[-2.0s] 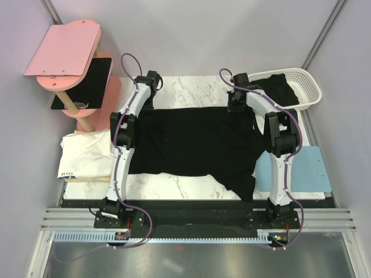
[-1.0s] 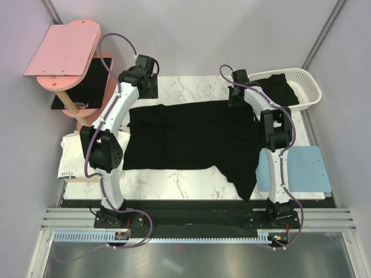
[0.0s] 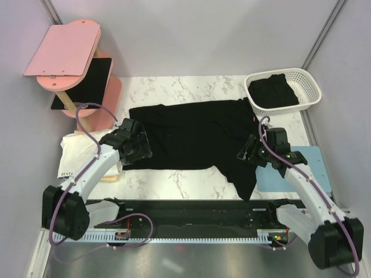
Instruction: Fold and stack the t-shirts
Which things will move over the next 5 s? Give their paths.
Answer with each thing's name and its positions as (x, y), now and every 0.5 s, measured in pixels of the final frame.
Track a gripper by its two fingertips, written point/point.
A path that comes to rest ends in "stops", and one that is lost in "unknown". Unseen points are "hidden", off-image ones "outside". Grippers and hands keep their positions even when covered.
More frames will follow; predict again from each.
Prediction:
robot's right gripper: (237, 156)/(248, 160) (240, 180)/(252, 186) (242, 183)/(254, 190) (240, 183)/(252, 191) (226, 177)/(234, 178) (221, 175)/(229, 173) (220, 175)/(227, 173) (224, 178)/(228, 177) (223, 178)/(223, 178) (210, 181)/(210, 181) (206, 167)/(224, 162)

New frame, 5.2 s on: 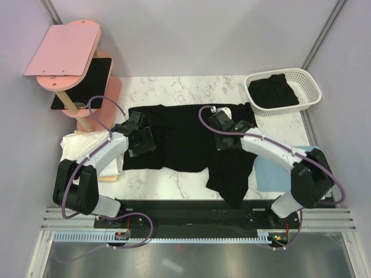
robot's left gripper: (141, 154)/(152, 150) (147, 148)/(147, 148) (146, 148)/(146, 148) (136, 156)/(153, 151) (129, 166)/(145, 157) (138, 167)/(138, 167) (139, 167)/(139, 167) (140, 166)/(140, 166) (140, 166)/(140, 166) (139, 163)/(139, 163) (135, 160)/(135, 160)
robot's right gripper: (222, 146)/(222, 146) (229, 133)/(229, 133) (242, 129)/(242, 129) (234, 135)/(234, 135) (224, 130)/(234, 129) (221, 142)/(239, 143) (210, 184)/(225, 179) (230, 190)/(242, 186) (239, 189)/(239, 189) (233, 193)/(233, 193) (237, 202)/(237, 202)

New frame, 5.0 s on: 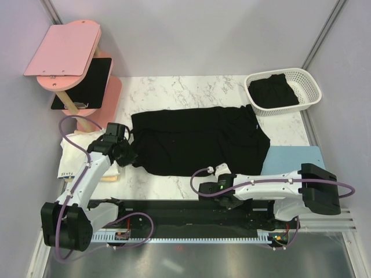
black t-shirt: (202, 144) (201, 143) (199, 138) (195, 136) (195, 137) (192, 138) (192, 138) (196, 135) stops
robot's left gripper: (135, 161)/(135, 161) (131, 152)/(131, 152) (128, 142)/(128, 142) (125, 140)/(125, 140) (126, 145)/(126, 145) (127, 154)/(127, 154) (129, 155)/(129, 155) (132, 138)/(132, 138) (133, 137)/(133, 137) (124, 138)/(141, 129) (154, 138)/(154, 138)
robot's right gripper: (238, 202)/(238, 202) (231, 180)/(231, 180) (224, 158)/(224, 158) (231, 133)/(231, 133) (233, 136)/(233, 136) (240, 143)/(240, 143) (239, 138)/(239, 138) (239, 121)/(239, 121) (243, 111)/(243, 111) (236, 109)/(256, 108) (229, 131)/(229, 131)

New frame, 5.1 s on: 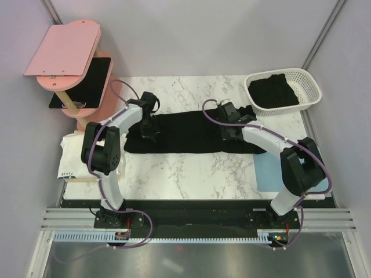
black t-shirt: (197, 133) (197, 132) (197, 132) (197, 132) (197, 132) (197, 132) (196, 132) (195, 132) (193, 129) (185, 129) (180, 128)
robot's left gripper: (155, 141)/(155, 141) (155, 142)/(155, 142) (154, 143)/(154, 143) (153, 142)/(153, 142) (149, 141)/(149, 141) (139, 130)/(139, 130) (129, 141)/(129, 141) (133, 135)/(133, 135) (144, 123)/(144, 123) (139, 134)/(139, 134) (146, 152)/(146, 152)
robot's right gripper: (228, 135)/(228, 135) (245, 140)/(245, 140) (260, 129)/(260, 129) (268, 133)/(268, 133) (256, 118)/(256, 118) (244, 139)/(244, 139) (243, 139)/(243, 139) (243, 140)/(243, 140) (241, 134)/(241, 134) (237, 123)/(237, 123) (225, 106)/(225, 106)

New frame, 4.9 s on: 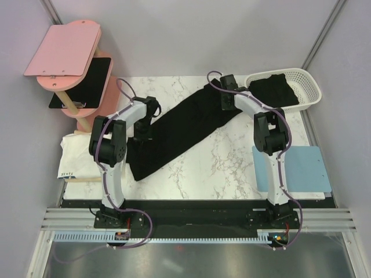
black t-shirt: (180, 129) (182, 126) (180, 126) (180, 126) (180, 127) (179, 128) (187, 133) (199, 141) stops
robot's left gripper: (140, 148)/(140, 148) (160, 161)/(160, 161) (146, 138)/(146, 138) (125, 135)/(145, 133) (124, 136)/(144, 134) (124, 137)/(143, 135) (124, 138)/(143, 136) (133, 138)/(153, 137) (153, 134)/(171, 134) (175, 117)/(190, 115) (174, 114)/(186, 111)
robot's right gripper: (229, 109)/(229, 109) (218, 99)/(218, 99) (216, 98)/(217, 97) (181, 154)/(192, 154) (161, 170)/(173, 170) (155, 173)/(155, 173) (182, 179)/(182, 179) (215, 189)/(215, 189) (208, 155)/(229, 156) (220, 110)/(236, 114) (220, 104)/(232, 108)

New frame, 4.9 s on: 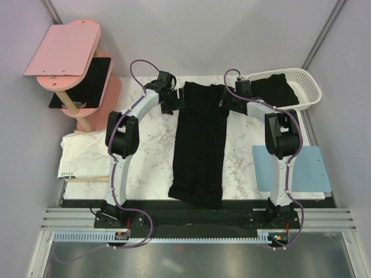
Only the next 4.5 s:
robot's left gripper: (174, 114)/(187, 111) (179, 114)/(179, 114) (169, 114)/(181, 110) (166, 136)/(178, 133) (174, 172)/(180, 171) (176, 182)/(184, 180) (170, 184)/(177, 182) (175, 189)/(182, 187) (182, 188)/(182, 188) (183, 191)/(183, 191)
robot's right gripper: (220, 104)/(232, 108) (221, 99)/(221, 99) (215, 93)/(223, 95) (224, 104)/(240, 108) (228, 145)/(243, 151) (226, 168)/(239, 174) (225, 172)/(238, 178) (224, 172)/(237, 179) (223, 179)/(235, 186) (226, 189)/(235, 195)

